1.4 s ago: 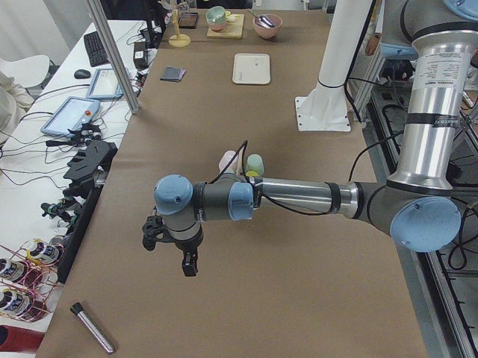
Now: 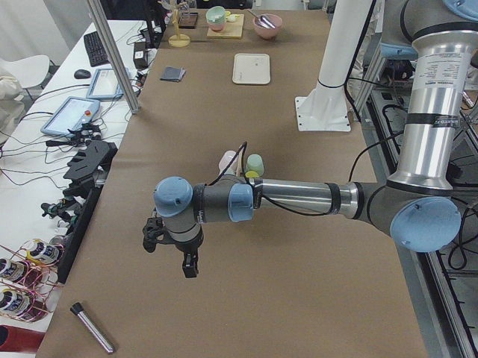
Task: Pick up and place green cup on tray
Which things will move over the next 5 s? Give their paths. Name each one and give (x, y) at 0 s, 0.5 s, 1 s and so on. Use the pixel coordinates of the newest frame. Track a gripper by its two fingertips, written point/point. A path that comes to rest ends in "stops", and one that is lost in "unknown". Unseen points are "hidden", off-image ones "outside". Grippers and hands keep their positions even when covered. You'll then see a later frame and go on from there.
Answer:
robot's left gripper: (195, 272)/(197, 243) (192, 267)/(195, 239) (192, 266)/(195, 238) (189, 258)/(193, 231) (188, 247)/(193, 220) (191, 235)/(195, 210) (200, 208)/(202, 185) (213, 183)/(213, 163) (230, 161)/(229, 142) (240, 151)/(239, 133) (249, 146)/(251, 129)
robot's right gripper: (243, 14)/(246, 8) (244, 24)/(246, 18) (248, 35)/(249, 29) (249, 43)/(250, 36) (248, 50)/(251, 43) (248, 55)/(250, 49) (250, 57)/(251, 52) (251, 57)/(252, 54) stops

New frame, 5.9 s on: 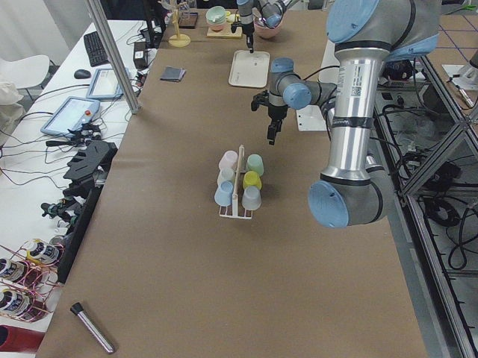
cream tray: (249, 69) (251, 64) (252, 59) (245, 64) (242, 78) (239, 92) (238, 106) (243, 115) (246, 117) stops
robot's left gripper: (271, 144)/(277, 132) (279, 137)/(288, 132) (272, 139)/(286, 140) (271, 142)/(287, 149) (273, 145)/(289, 157) (272, 149)/(287, 162) (265, 151)/(279, 164) (257, 154)/(270, 167) (254, 156)/(267, 169) (251, 156)/(263, 170) (249, 161)/(261, 175)
robot's right gripper: (252, 54)/(252, 54) (253, 49)/(253, 48) (253, 44)/(253, 44) (245, 49)/(245, 49) (241, 63)/(241, 63) (237, 76)/(237, 76) (239, 87)/(239, 86) (244, 98)/(244, 97) stops

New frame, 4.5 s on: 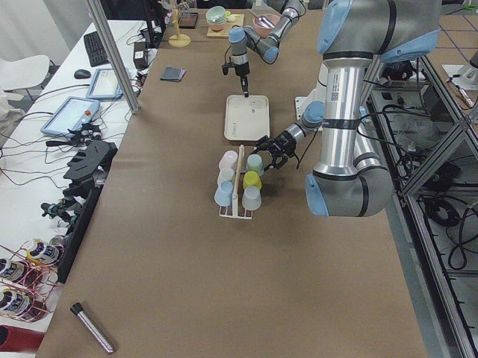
robot's left gripper: (251, 156)/(263, 170) (249, 160)/(261, 175) (249, 163)/(261, 177) (249, 165)/(260, 179) (249, 165)/(260, 178) (247, 165)/(258, 178) (247, 166)/(257, 178) (247, 166)/(257, 177) (246, 166)/(254, 176) (244, 163)/(253, 173) (244, 159)/(253, 169)
robot's right gripper: (247, 98)/(247, 97) (246, 98)/(247, 97) (239, 91)/(240, 85) (230, 65)/(230, 61) (230, 43)/(229, 39) (230, 23)/(229, 18) (239, 15)/(238, 9) (242, 11)/(242, 5) stops

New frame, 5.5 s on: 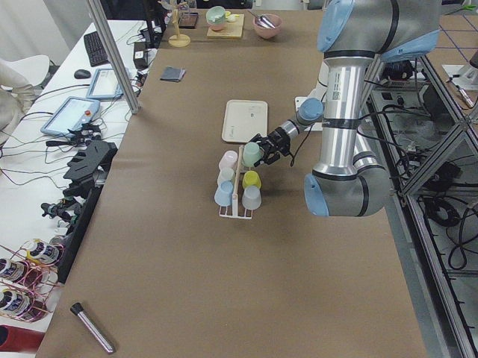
green cup: (252, 154) (252, 150) (253, 146) (253, 134) (253, 122) (249, 119) (244, 119) (239, 119) (236, 121) (237, 120) (242, 118)
robot's left gripper: (244, 156)/(254, 166) (246, 152)/(255, 162) (246, 148)/(256, 159) (247, 141)/(256, 151) (246, 121)/(255, 133) (243, 118)/(252, 130) (237, 118)/(247, 130) (230, 115)/(239, 129) (227, 115)/(235, 126) (229, 113)/(237, 120) (235, 116)/(242, 116)

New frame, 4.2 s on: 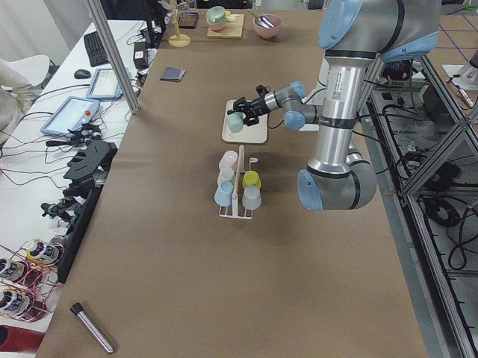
green cup: (235, 122) (239, 120) (243, 118) (245, 115) (244, 111) (244, 112) (243, 112) stops
robot's left gripper: (228, 114)/(235, 124) (231, 115)/(238, 119) (236, 116)/(244, 115) (237, 113)/(244, 109) (235, 108)/(242, 103) (234, 109)/(241, 103) (234, 111)/(241, 105) (234, 110)/(242, 104) stops

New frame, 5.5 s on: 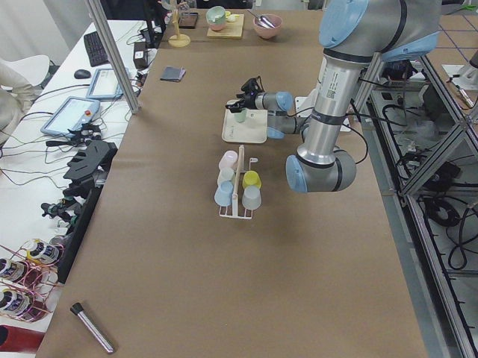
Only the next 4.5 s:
robot's left gripper: (227, 107)/(237, 97) (213, 103)/(223, 93) (193, 99)/(204, 88) (171, 114)/(180, 99) (154, 137)/(164, 120) (145, 171)/(158, 153) (142, 205)/(156, 184) (149, 235)/(162, 210) (169, 250)/(181, 224) (187, 258)/(197, 231)

